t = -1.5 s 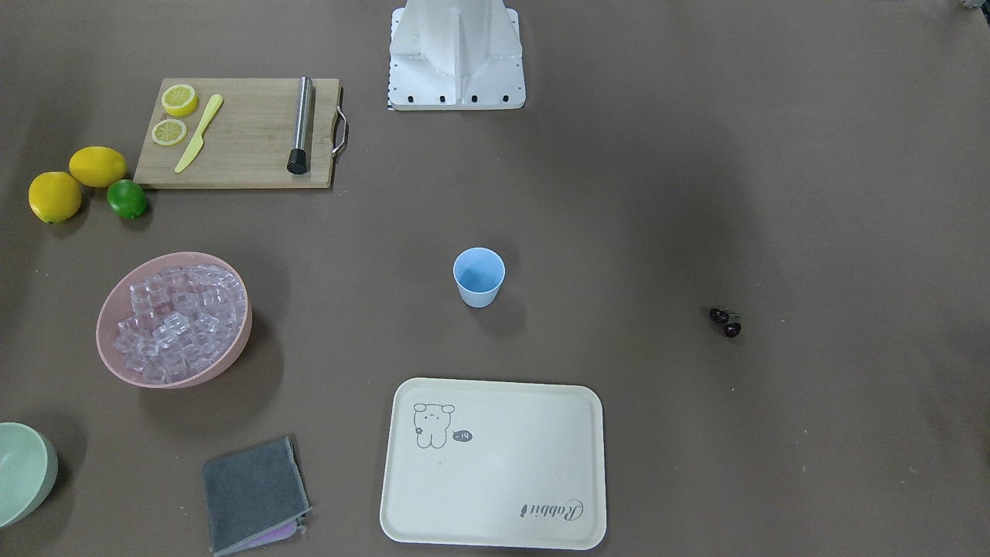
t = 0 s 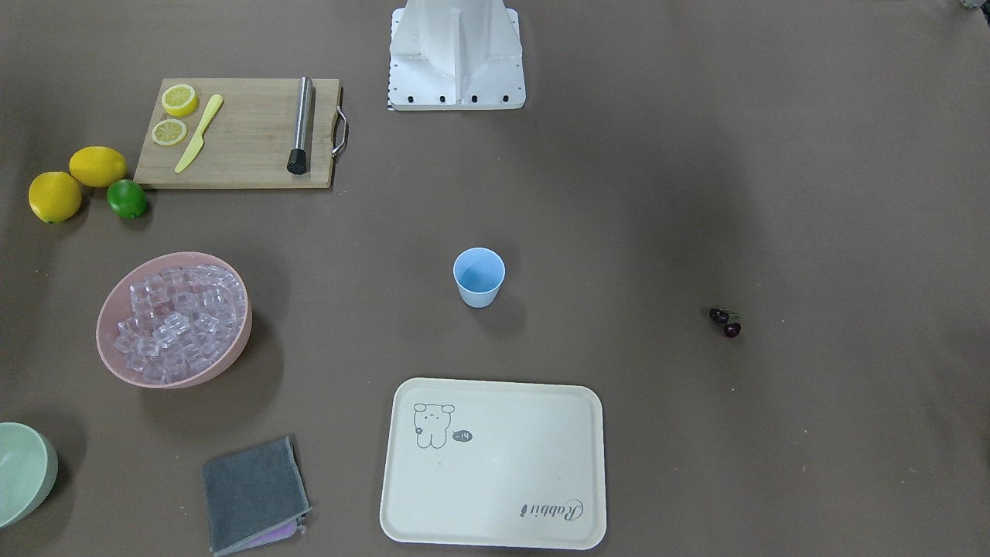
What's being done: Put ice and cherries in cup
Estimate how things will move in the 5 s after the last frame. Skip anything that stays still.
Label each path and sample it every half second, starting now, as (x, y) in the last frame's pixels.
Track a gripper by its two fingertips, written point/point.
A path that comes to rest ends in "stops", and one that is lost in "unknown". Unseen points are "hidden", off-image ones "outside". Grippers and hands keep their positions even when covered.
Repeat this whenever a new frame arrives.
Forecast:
clear ice cube: (176, 323) (176, 323) (176, 323) (176, 323) (176, 323) (176, 322) (176, 321) (176, 320) (171, 315) (167, 310) (238, 293)
clear ice cube: (166, 334) (166, 334) (166, 334) (166, 334) (166, 334) (166, 334) (165, 333) (163, 330) (160, 325) (156, 319) (226, 300)
robot's right gripper: outside outside (153, 292)/(84, 314) (183, 309)/(123, 337) (191, 322)/(135, 352) (194, 319)/(143, 348) (194, 317)/(143, 345) (195, 318)/(148, 345) (196, 322)/(160, 342) (193, 325)/(163, 342) (251, 318)/(217, 331)

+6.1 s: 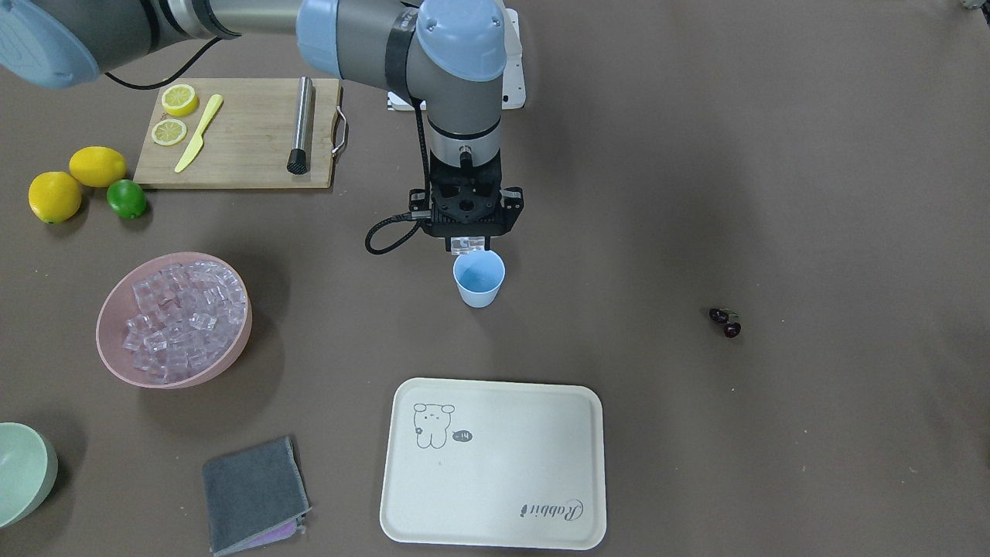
clear ice cube: (475, 244) (481, 257) (486, 270) (486, 276) (486, 282) stops
clear ice cube: (459, 244) (464, 261) (469, 276) (471, 280) (473, 285) stops
robot's right gripper: (485, 247)/(452, 248) (499, 252)/(467, 254) (499, 250)/(458, 253) (488, 248)/(426, 254) (314, 287)/(246, 302) (202, 307)/(132, 323) (207, 321)/(150, 331) (220, 337)/(176, 346) (214, 330)/(177, 337) (213, 318)/(178, 326) (217, 316)/(194, 321)

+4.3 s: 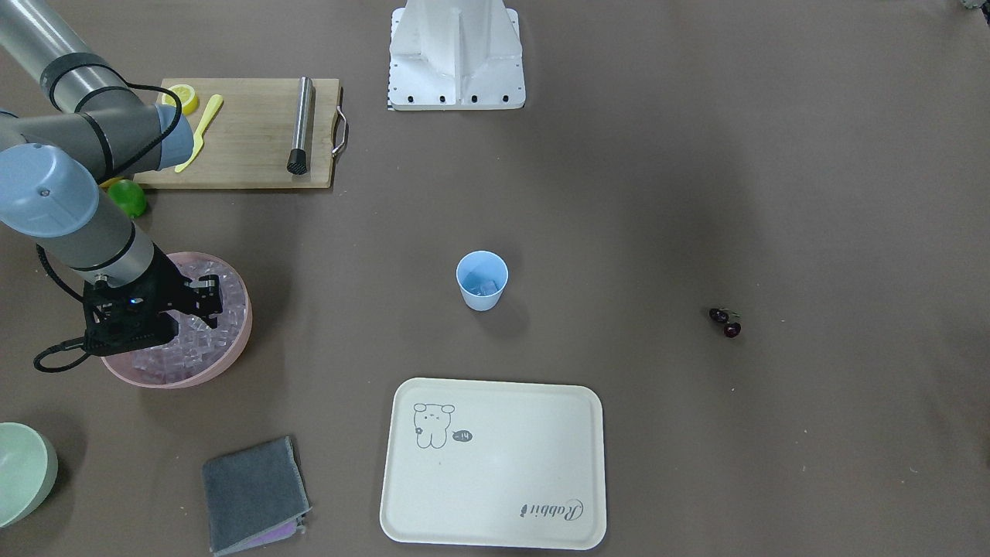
robot's right gripper: (215, 324)/(180, 332) (215, 316)/(186, 322) (217, 316)/(198, 320) (209, 319)/(197, 322) (222, 315)/(179, 325) (222, 318)/(181, 331) (221, 318)/(176, 339) (219, 320)/(186, 336) (217, 322)/(190, 335) stops

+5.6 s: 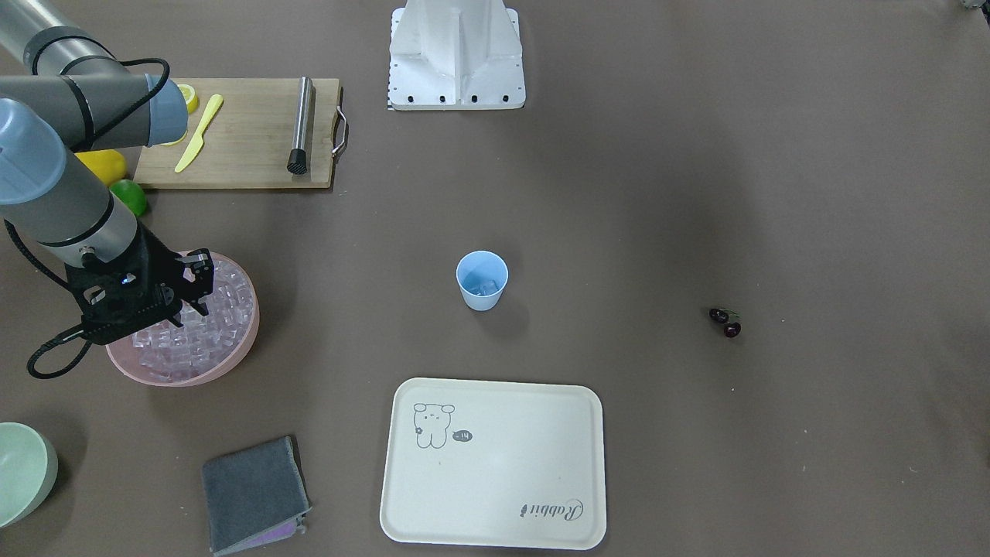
clear ice cube: (189, 314) (257, 298) (331, 280) (415, 256) (476, 255) (477, 260) (474, 270) (472, 280) stops
robot's left gripper: outside outside outside outside outside outside outside outside outside outside/(973, 247) (865, 272)/(803, 264)
robot's right gripper: (205, 313)/(185, 322) (233, 302)/(211, 311) (367, 267)/(345, 273) (428, 253)/(407, 256) (493, 252)/(473, 255) (487, 252)/(467, 254) (495, 231)/(433, 240) (347, 260)/(278, 270) (38, 274)/outside outside outside

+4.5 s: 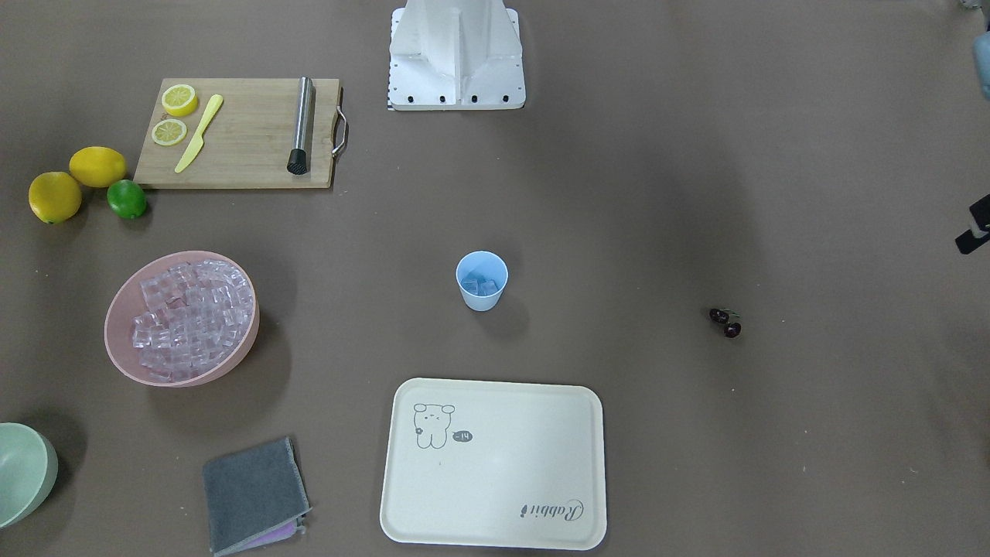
pair of dark cherries: (725, 322) (725, 322) (725, 322) (725, 322) (725, 322) (701, 318) (624, 307) (547, 296) (504, 284) (488, 280) (478, 285)
robot's left gripper: outside/(961, 249) (854, 273)/(793, 265) (775, 310)/(720, 300) (752, 332)/(702, 321) (743, 335)/(711, 329) (733, 334)/(718, 331) (706, 339)/(689, 337) (566, 307)/(549, 308) (511, 284)/(494, 285) (511, 276)/(491, 278) (537, 266)/(486, 269)

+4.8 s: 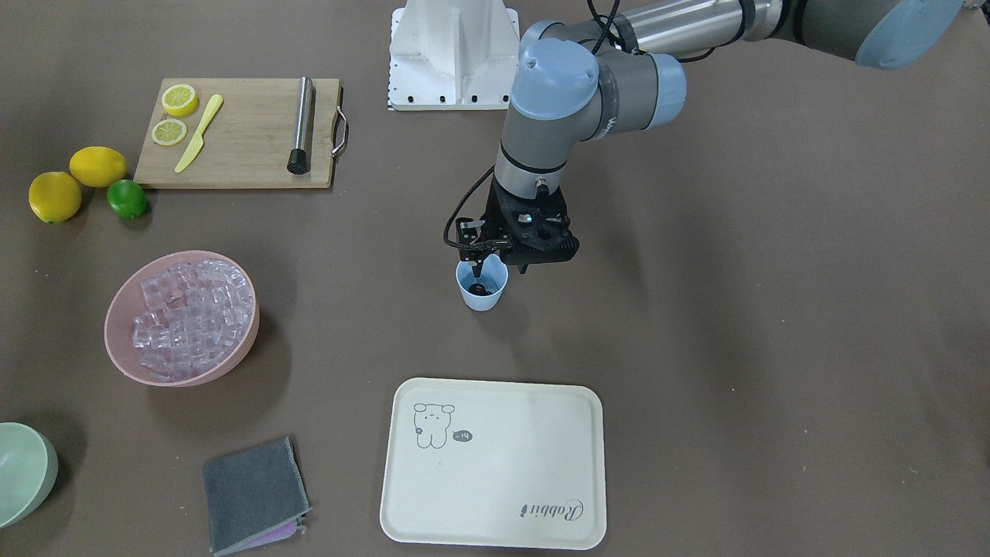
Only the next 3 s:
robot's left gripper: (517, 271)/(480, 273) (625, 276)/(567, 282) (872, 303)/(812, 304) outside outside outside outside

